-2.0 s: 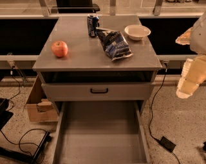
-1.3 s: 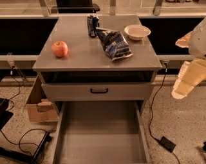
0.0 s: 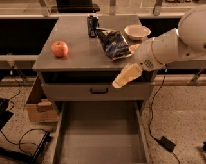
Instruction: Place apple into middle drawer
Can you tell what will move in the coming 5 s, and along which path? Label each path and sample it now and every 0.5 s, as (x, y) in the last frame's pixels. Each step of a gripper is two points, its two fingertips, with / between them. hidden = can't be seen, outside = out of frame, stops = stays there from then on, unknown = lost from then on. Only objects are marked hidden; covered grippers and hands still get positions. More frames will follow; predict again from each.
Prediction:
robot gripper with yellow fingers: (115, 85)/(130, 48) (110, 83)/(124, 48) (93, 78)/(108, 44) (79, 73)/(93, 40) (69, 71)/(82, 38) (67, 67)/(80, 36) (67, 60)/(82, 33) (63, 57)/(80, 32) (58, 56)/(74, 34) (53, 56)/(69, 36) (49, 54)/(60, 40)

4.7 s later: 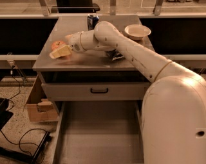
red apple: (60, 49) (57, 49) (56, 49) (56, 49) (56, 49) (56, 49) (56, 49) (56, 49) (56, 49) (55, 50) (55, 50)
robot gripper with yellow fingers: (51, 56)/(66, 37) (48, 53)/(57, 41) (47, 52)/(54, 42) (47, 52)/(54, 42) (47, 52)/(54, 42) (47, 52)/(54, 42) (47, 52)/(54, 42) (47, 52)/(54, 42) (47, 52)/(54, 42) (47, 58)/(57, 41) (46, 57)/(56, 42)

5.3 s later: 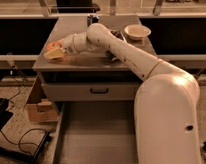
red apple: (55, 50) (54, 50) (53, 48) (62, 52) (75, 61) (96, 72) (117, 86) (120, 90) (124, 94) (127, 102) (132, 115)
robot gripper with yellow fingers: (45, 55)/(55, 43) (45, 54)/(52, 43) (43, 53)/(50, 41) (50, 58)/(61, 45) (60, 68)/(73, 53) (79, 78)/(99, 61) (100, 90)/(121, 75) (105, 93)/(123, 81) (109, 96)/(126, 86) (113, 102)/(129, 95) (119, 115)/(133, 109)

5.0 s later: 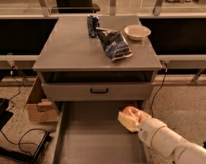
red apple: (132, 115) (115, 130) (97, 140) (92, 141) (94, 142) (98, 141) (101, 135) (114, 130) (128, 125) (133, 135) (132, 138)
robot gripper with yellow fingers: (119, 115)/(133, 109) (104, 131)/(115, 124) (86, 144)/(96, 134) (82, 146)/(92, 135) (84, 146)/(94, 136) (88, 145)/(98, 135) (92, 139)/(101, 129) (106, 133)/(115, 124) (119, 127)/(128, 119) (124, 137)/(133, 130) (124, 140)/(132, 133)

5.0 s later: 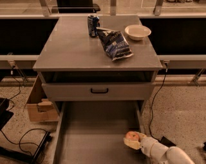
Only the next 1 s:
red apple: (132, 138) (135, 137) (138, 137)
robot gripper with yellow fingers: (124, 140)/(132, 133) (127, 138)/(135, 132) (130, 139)/(138, 132)

